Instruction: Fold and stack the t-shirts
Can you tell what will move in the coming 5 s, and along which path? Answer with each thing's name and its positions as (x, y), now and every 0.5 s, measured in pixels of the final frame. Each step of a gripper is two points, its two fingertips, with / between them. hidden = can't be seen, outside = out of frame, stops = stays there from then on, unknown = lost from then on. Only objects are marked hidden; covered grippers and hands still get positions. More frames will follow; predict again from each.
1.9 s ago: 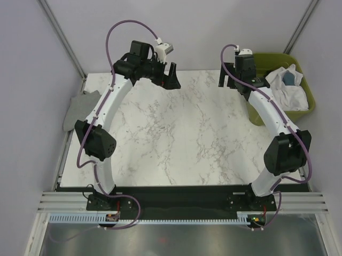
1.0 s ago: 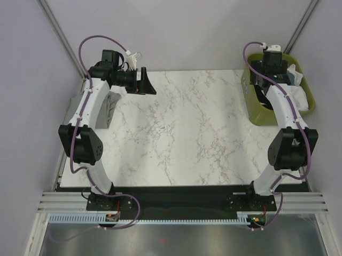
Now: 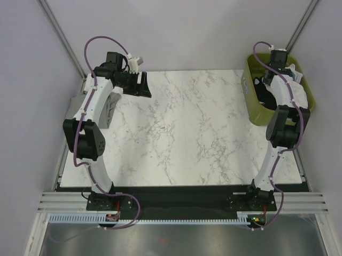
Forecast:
white t-shirt: (287, 92) (240, 71) (205, 67) (201, 108) (197, 149) (197, 156) (197, 155) (186, 135) (183, 123) (189, 122) (190, 122)
robot's left gripper: (140, 95)/(151, 96) (133, 91)/(147, 92) (129, 93)/(143, 92) (135, 112)/(147, 113) (112, 109)/(126, 109) (109, 102)/(123, 102) (109, 102)/(124, 102) (110, 102)/(124, 101) stops
robot's right gripper: (271, 81)/(271, 81) (266, 35)/(266, 35) (235, 40)/(242, 37) (201, 112)/(213, 104) (170, 142)/(172, 129) (173, 155)/(175, 142) (172, 144)/(172, 144) (172, 84)/(172, 84) (197, 75)/(197, 75) (197, 89)/(204, 80) (176, 125)/(179, 118)

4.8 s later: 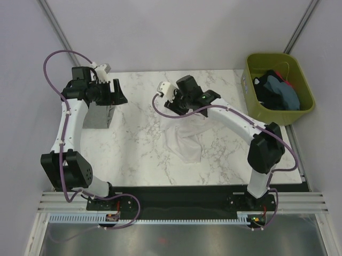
white t-shirt: (190, 122) (190, 122) (187, 118) (183, 114) (181, 116) (179, 119) stops
robot's left gripper: (113, 101)/(126, 101) (112, 102)/(126, 102) (113, 103)/(126, 102) (113, 103)/(126, 102) (115, 104)/(128, 102) (115, 105)/(128, 103) (115, 109)/(128, 107) (135, 109)/(146, 108) stops
robot's right gripper: (175, 111)/(179, 103) (179, 126)/(179, 124) (179, 110)/(179, 110) (170, 67)/(170, 67) (191, 118)/(194, 113) (165, 110)/(169, 103) (174, 113)/(179, 108) (190, 118)/(195, 114) (192, 120)/(195, 117) (193, 120)/(196, 117) (189, 124)/(192, 121)

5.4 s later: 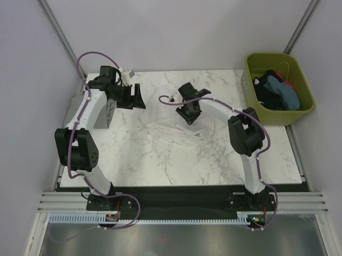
robot's right gripper: (189, 124)/(192, 121) (192, 122)/(195, 119) (194, 122)/(195, 121) (194, 122)/(197, 119) (196, 121)/(199, 118) (195, 121)/(198, 119) (197, 122)/(200, 120) (199, 119)/(201, 117) (200, 121)/(202, 119) (199, 122)/(201, 120) (199, 117)/(199, 117)

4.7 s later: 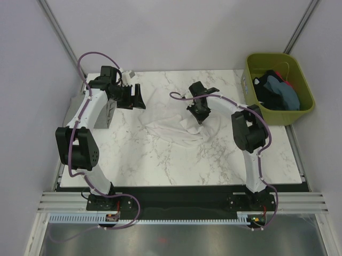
white t-shirt: (178, 121) (178, 121) (178, 121) (178, 121) (178, 121) (178, 121) (178, 121) (178, 121) (178, 121) (177, 120) (168, 116)
robot's left gripper: (133, 108)/(145, 107) (134, 108)/(146, 108) (145, 105)/(156, 106) (144, 108)/(156, 109) (143, 108)/(156, 109) (143, 108)/(155, 109) (143, 107)/(155, 108) (146, 93)/(159, 95) (147, 98)/(156, 100) (152, 103)/(152, 103) (139, 83)/(139, 83)
robot's right gripper: (200, 123)/(200, 122) (200, 108)/(200, 108) (199, 108)/(203, 106) (199, 118)/(202, 116) (199, 118)/(201, 116) (199, 120)/(200, 119) (201, 113)/(201, 113) (202, 105)/(204, 103) (204, 110)/(207, 108) (204, 111)/(207, 108) (198, 116)/(203, 112)

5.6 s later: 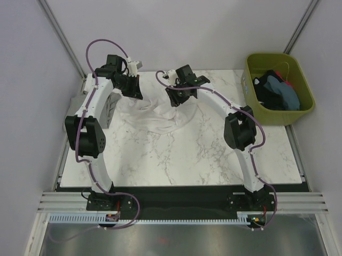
white t-shirt: (157, 110) (160, 114) (165, 120) (165, 120) (165, 120) (165, 120) (164, 117) (162, 114) (164, 116) (166, 109) (181, 80)
robot's left gripper: (142, 98)/(142, 98) (143, 98)/(143, 98) (143, 97)/(143, 97) (143, 96)/(143, 96) (143, 96)/(143, 96) (144, 96)/(144, 96) (141, 95)/(143, 95) (134, 96)/(142, 97) (138, 112)/(141, 112) (137, 91)/(137, 91) (116, 64)/(116, 64)
robot's right gripper: (172, 106)/(177, 102) (174, 115)/(178, 111) (201, 125)/(207, 121) (196, 114)/(202, 111) (198, 114)/(204, 112) (200, 114)/(202, 113) (202, 104)/(202, 104) (202, 86)/(202, 86) (204, 95)/(204, 95) (208, 88)/(208, 88) (253, 62)/(253, 62)

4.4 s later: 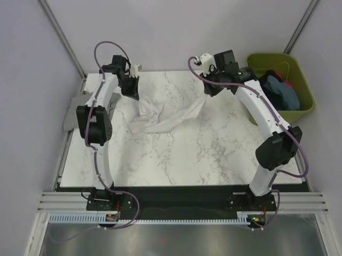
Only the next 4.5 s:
white t-shirt: (164, 115) (178, 86) (176, 103) (170, 134) (182, 134) (184, 137) stops
robot's left gripper: (138, 99)/(138, 99) (117, 60)/(117, 60) (102, 87)/(102, 87) (126, 104)/(126, 104) (144, 111)/(144, 111) (146, 113)/(146, 113) (144, 114)/(144, 114) (141, 114)/(141, 114) stops
robot's right gripper: (206, 92)/(206, 92) (247, 63)/(247, 63) (267, 84)/(267, 84) (245, 110)/(245, 110) (252, 129)/(262, 128) (217, 115)/(223, 110) (189, 137)/(189, 128) (175, 151)/(173, 141) (155, 145)/(153, 136) (160, 154)/(159, 148)

